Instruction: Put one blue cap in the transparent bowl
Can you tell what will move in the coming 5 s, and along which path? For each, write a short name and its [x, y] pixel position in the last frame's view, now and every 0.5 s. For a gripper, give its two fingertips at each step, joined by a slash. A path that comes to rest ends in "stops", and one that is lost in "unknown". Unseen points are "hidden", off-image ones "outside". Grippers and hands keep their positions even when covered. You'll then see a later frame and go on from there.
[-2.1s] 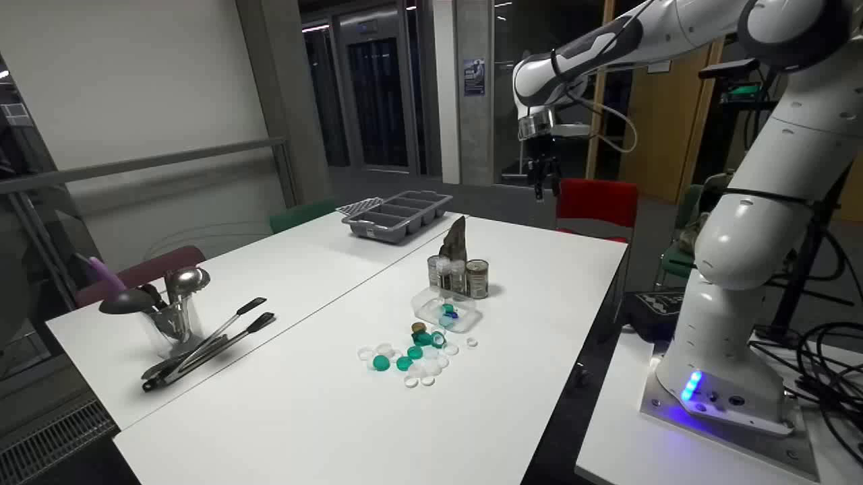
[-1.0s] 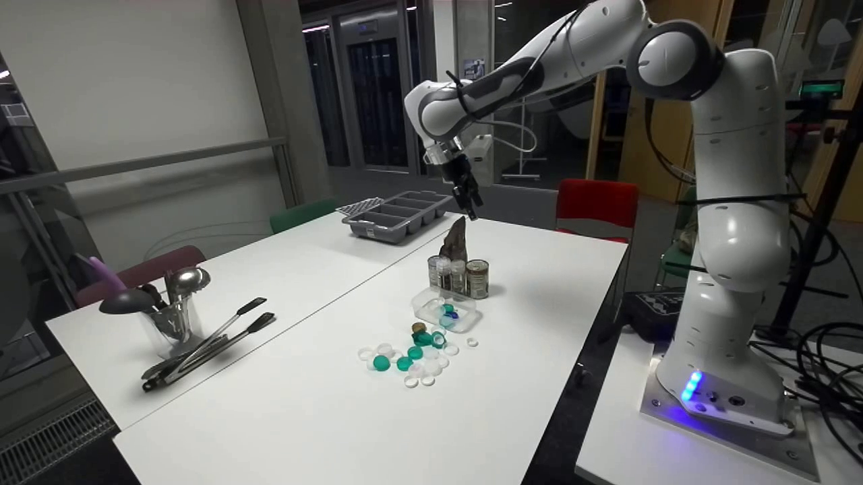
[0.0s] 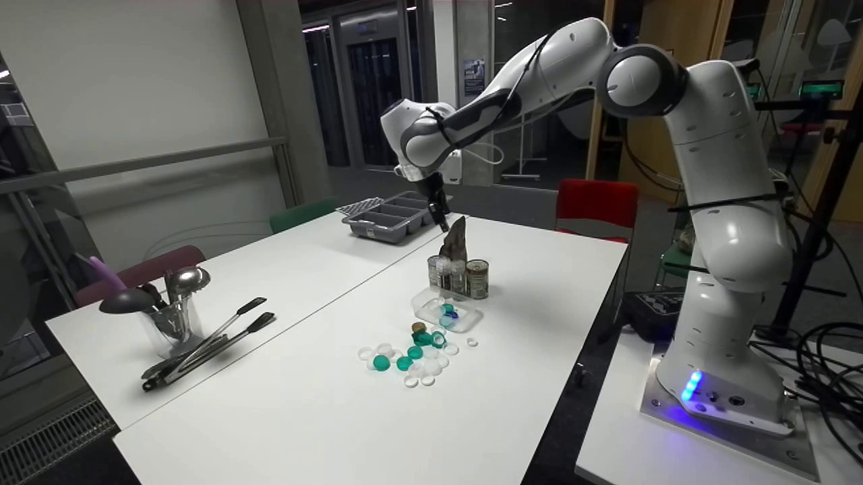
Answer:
gripper: [447, 213]/[447, 231] [410, 246]/[417, 261] [401, 264]/[415, 272] [398, 267]/[413, 273] [393, 280]/[410, 286] [389, 303]/[409, 307] [399, 315]/[419, 316] [404, 321]/[424, 320] [408, 330]/[429, 327] stops

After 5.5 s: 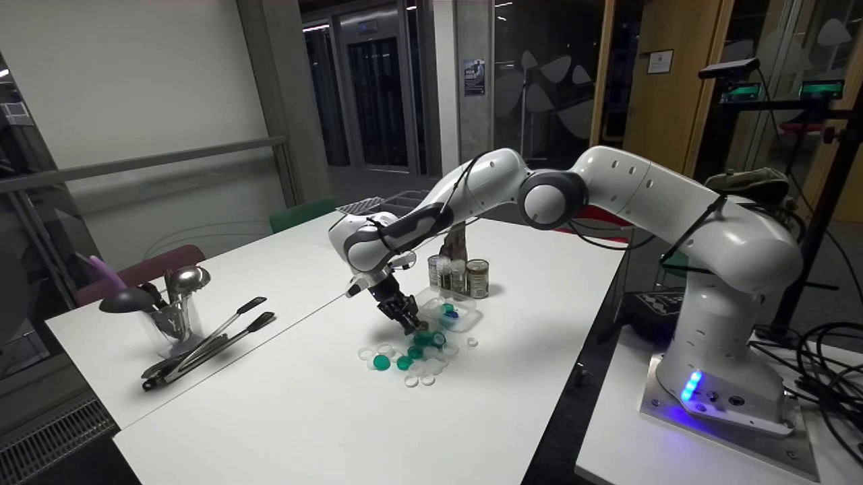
teal bottle cap: [410, 330] [401, 320] [398, 318] [413, 318] [426, 316] [423, 307] [421, 288] [436, 284] [451, 293] [458, 292] [458, 292]
gripper: [410, 328]/[419, 327] [404, 317]/[412, 318] [399, 314]/[406, 318] [414, 314]/[420, 320] [432, 311]/[437, 318] [431, 305]/[438, 311] [416, 280]/[425, 285] [439, 278]/[445, 284] [456, 288]/[461, 294] [461, 290]/[464, 296] [466, 288]/[467, 294]

